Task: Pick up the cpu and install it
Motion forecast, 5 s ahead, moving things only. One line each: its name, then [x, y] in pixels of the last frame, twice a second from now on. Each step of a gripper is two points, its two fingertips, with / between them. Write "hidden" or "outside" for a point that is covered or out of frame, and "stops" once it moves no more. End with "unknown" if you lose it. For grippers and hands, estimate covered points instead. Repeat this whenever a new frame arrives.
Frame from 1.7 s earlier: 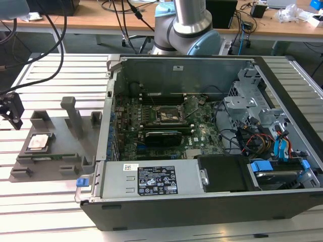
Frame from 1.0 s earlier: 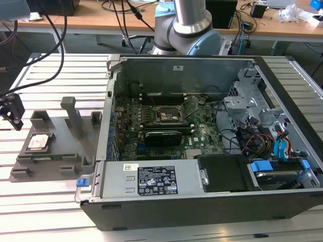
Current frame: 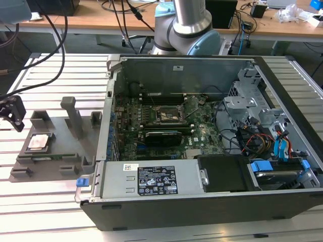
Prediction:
gripper: [21, 130]/outside [23, 132]/[0, 133] [27, 132]/[4, 133] [33, 132]/[10, 133] [39, 132]/[16, 133] [42, 134]/[19, 135] [47, 137]/[24, 138] [48, 139]/[26, 140] [49, 142]/[27, 143] stops

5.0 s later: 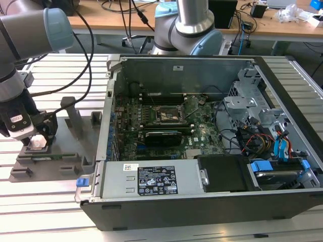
silver square CPU: [38, 142] [38, 142] [38, 142] [38, 142] [38, 142] [38, 142] [38, 142] [37, 141] [36, 139] [33, 136] [31, 133]
gripper: [51, 143]/[29, 144] [49, 143]/[31, 144] [48, 143]/[31, 144] [48, 143]/[31, 144] [48, 143]/[31, 144] [48, 143]/[31, 144] [48, 143]/[31, 144] [48, 143]/[31, 144] [47, 141]/[29, 142] [45, 138]/[27, 139] [43, 135]/[24, 135]

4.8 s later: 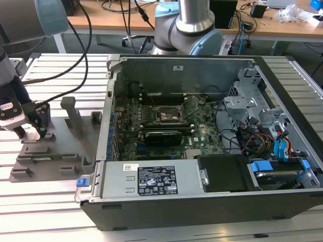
silver square CPU: [32, 134] [30, 132] [28, 130] [26, 127] [23, 125] [20, 121] [18, 118] [15, 113] [12, 109] [9, 105] [7, 101]
gripper: [43, 136]/[25, 137] [42, 133]/[23, 133] [40, 130]/[21, 131] [38, 128]/[19, 128] [36, 125]/[17, 125] [34, 122]/[15, 123] [32, 118]/[11, 119] [30, 115]/[9, 116] [27, 110]/[6, 111] [24, 106]/[3, 107] [21, 102]/outside

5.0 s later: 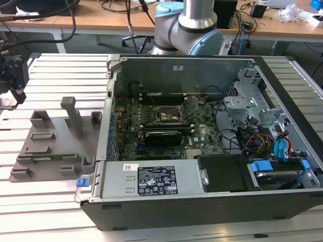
silver square CPU: [7, 101] [5, 96] [3, 91] [1, 86] [0, 81] hidden hidden hidden hidden hidden hidden
gripper: [21, 102]/outside [18, 97]/outside [15, 93]/outside [13, 89]/outside [10, 84]/outside [7, 80]/outside [4, 75]/outside [1, 71]/outside outside outside outside

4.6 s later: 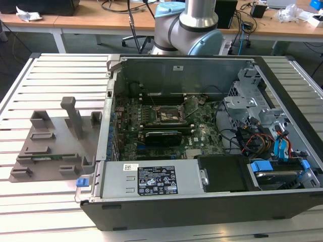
silver square CPU: hidden hidden hidden [0, 58] [4, 58] [11, 58] [19, 59] [28, 60] [35, 60] [41, 60] [46, 61]
gripper: outside outside outside [5, 61]/outside [16, 62]/outside [26, 62]/[0, 63] [36, 63]/[10, 63] [43, 63]/[17, 63] [50, 64]/[25, 64] [56, 64]/[30, 64] [60, 64]/[34, 65]

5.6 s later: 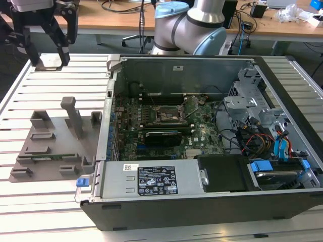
silver square CPU: [50, 61] [56, 62] [59, 62] [62, 62] [67, 63] [75, 63] [82, 64] [89, 66] [97, 67] [107, 69] [115, 70]
gripper: [65, 65]/[40, 65] [71, 65]/[46, 66] [74, 65]/[49, 66] [77, 66]/[52, 66] [82, 66]/[57, 66] [88, 67]/[63, 67] [94, 67]/[70, 68] [100, 68]/[76, 68] [109, 71]/[85, 71] [120, 72]/[98, 73] [132, 74]/[110, 74]

